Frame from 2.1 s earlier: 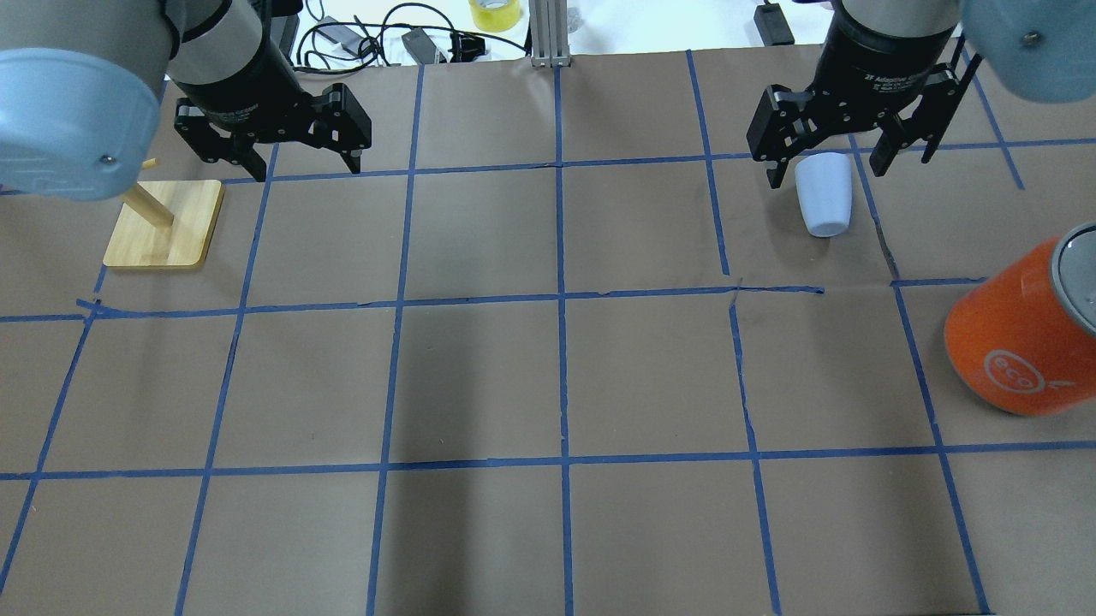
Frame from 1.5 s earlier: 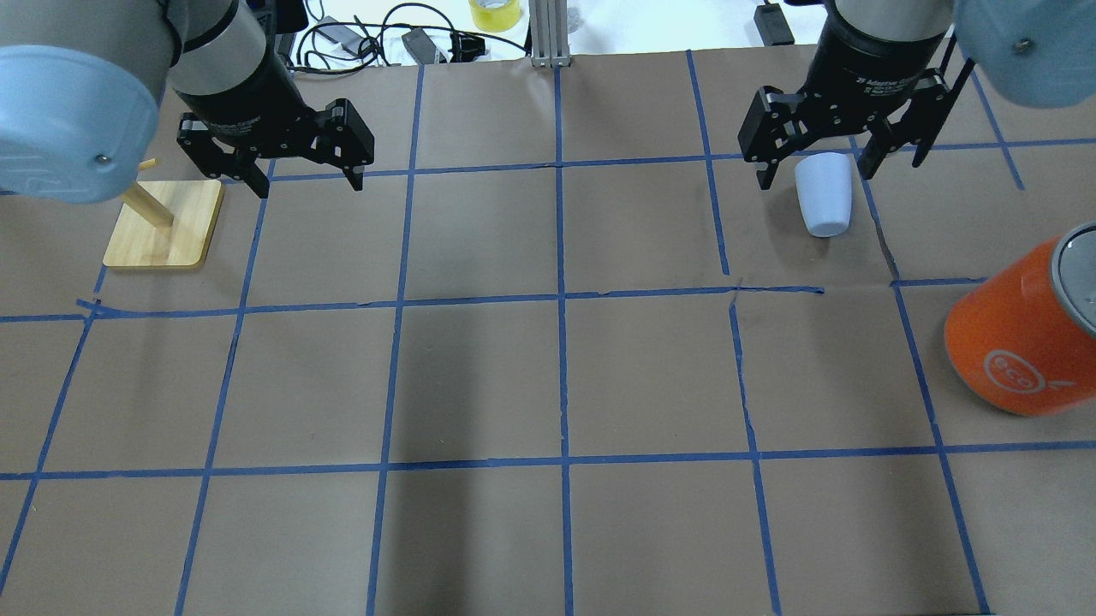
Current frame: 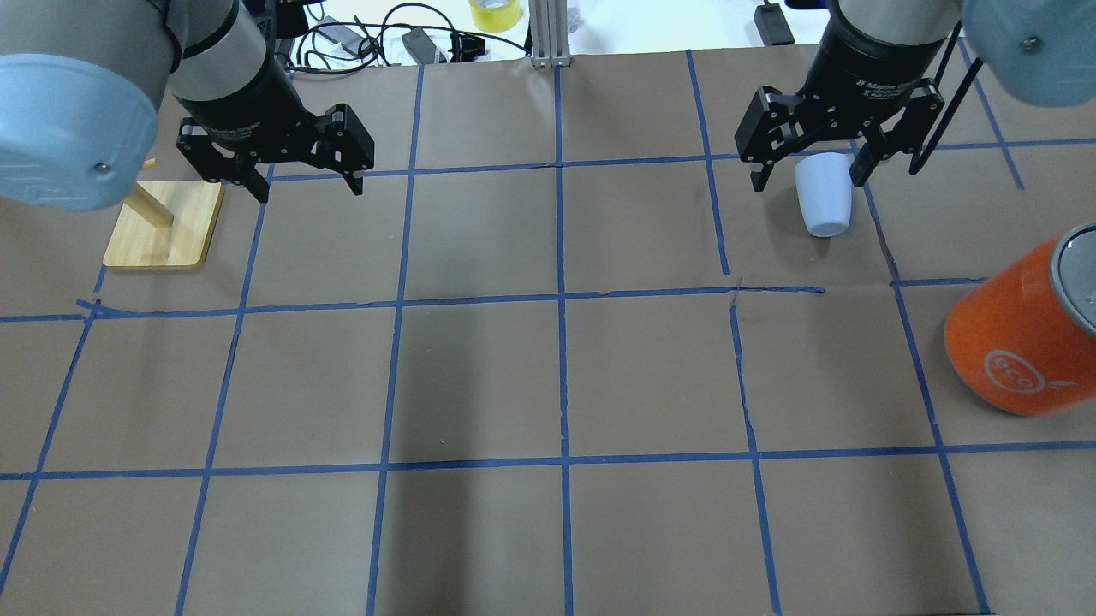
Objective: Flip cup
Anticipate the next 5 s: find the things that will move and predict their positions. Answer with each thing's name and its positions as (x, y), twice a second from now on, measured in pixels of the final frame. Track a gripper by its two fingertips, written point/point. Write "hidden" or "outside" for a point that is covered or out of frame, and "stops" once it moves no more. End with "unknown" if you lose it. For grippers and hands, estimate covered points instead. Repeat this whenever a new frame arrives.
robot's right gripper: (760, 184)/(851, 180) (764, 184)/(855, 180) (766, 186)/(858, 182) (766, 187)/(858, 182) (766, 180)/(858, 175) (831, 131)/(920, 134) (845, 127)/(922, 132) (813, 170)/(877, 164) (797, 192)/(854, 183) (794, 199)/(849, 190) (797, 192)/(843, 183)

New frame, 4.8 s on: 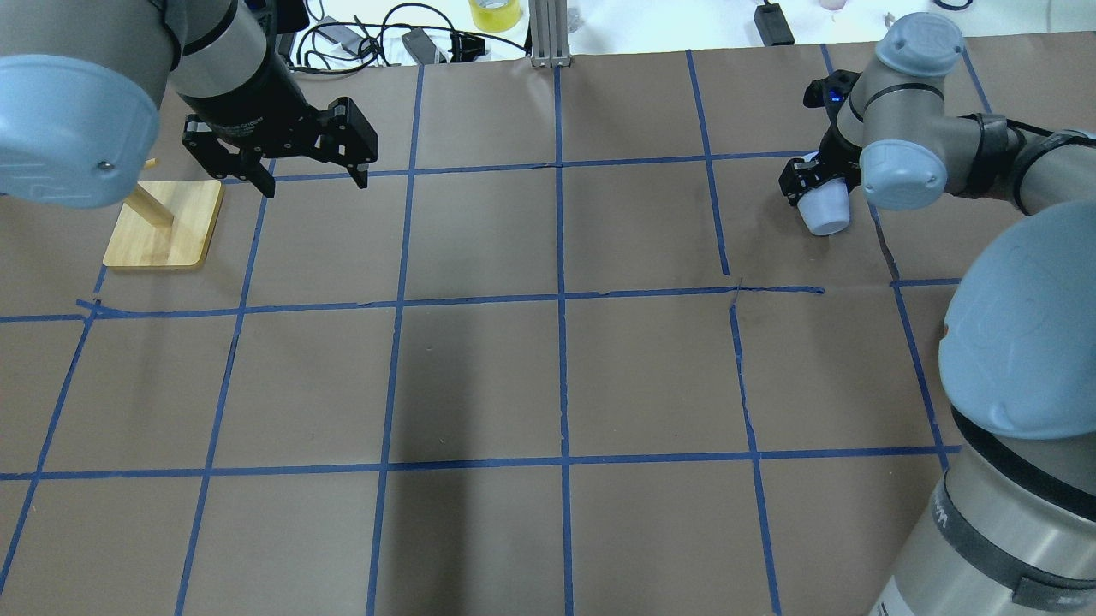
light blue cup: (822, 195) (779, 164) (642, 176) (545, 221) (523, 245) (512, 259) (502, 265) stops
robot's left gripper: (276, 190)/(361, 181) (274, 188)/(359, 178) (269, 185)/(354, 174) (260, 187)/(345, 179) (255, 185)/(339, 177) (254, 186)/(339, 177) (254, 187)/(339, 179) (256, 188)/(340, 179) (283, 195)/(362, 181) (343, 217)/(409, 197) (398, 241)/(450, 213)
robot's right gripper: (797, 198)/(843, 190) (763, 172)/(807, 151) (629, 196)/(653, 156) (541, 247)/(548, 201) (520, 273)/(517, 228) (511, 283)/(506, 239) (507, 289)/(502, 240) (511, 270)/(508, 213) (578, 241)/(604, 187) (726, 212)/(785, 178) (785, 184)/(871, 169)

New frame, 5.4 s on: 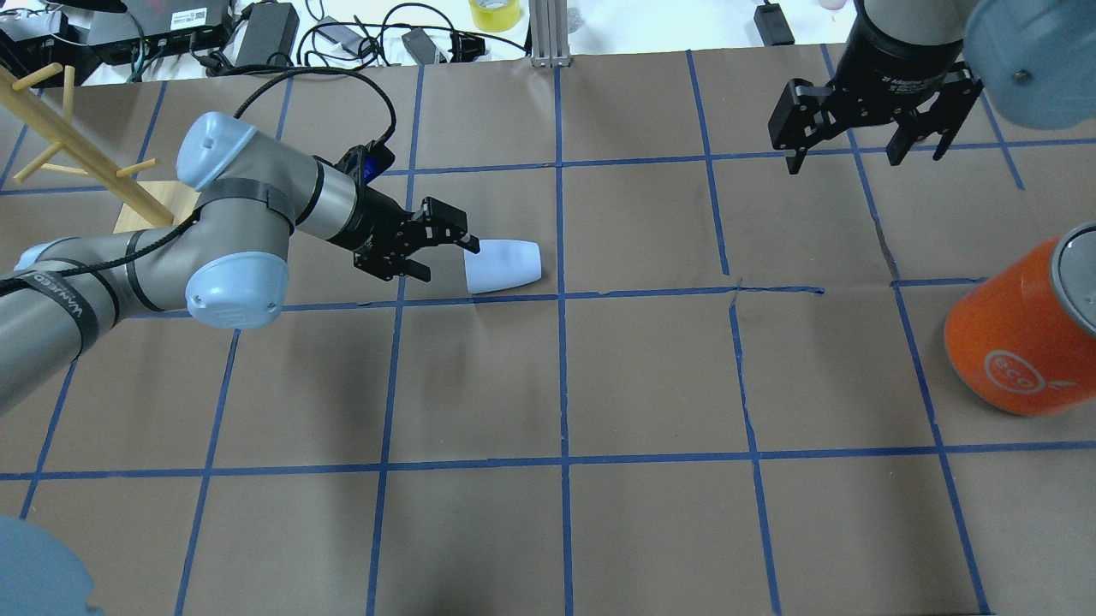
light blue cup: (502, 265) (502, 265) (502, 265) (502, 265) (503, 265) (503, 265) (497, 261) (473, 248) (423, 220) (383, 204) (346, 193)
robot's left gripper: (430, 272)/(475, 245) (449, 277)/(490, 249) (455, 270)/(494, 243) (463, 262)/(500, 234) (474, 257)/(502, 236) (483, 244)/(501, 231) (490, 237)/(496, 233) (485, 214)/(487, 212) (440, 189)/(443, 187) (351, 177)/(355, 177) (334, 159)/(338, 159)

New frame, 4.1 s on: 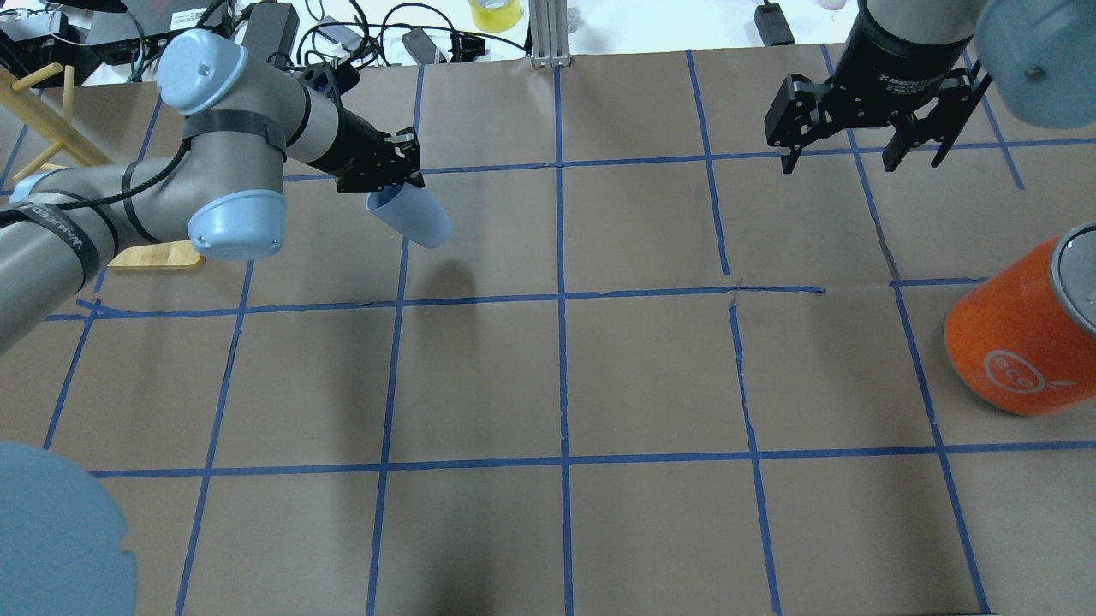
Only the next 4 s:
light blue cup: (409, 212) (373, 201) (336, 190) (320, 192) (322, 207) stops
robot's left gripper: (416, 183)/(419, 181) (341, 171)/(345, 171) (334, 158)/(338, 158) (332, 168)/(335, 168) (325, 183)/(341, 182) (292, 169)/(350, 166) (236, 170)/(310, 166) (189, 177)/(280, 168) (186, 174)/(279, 165)

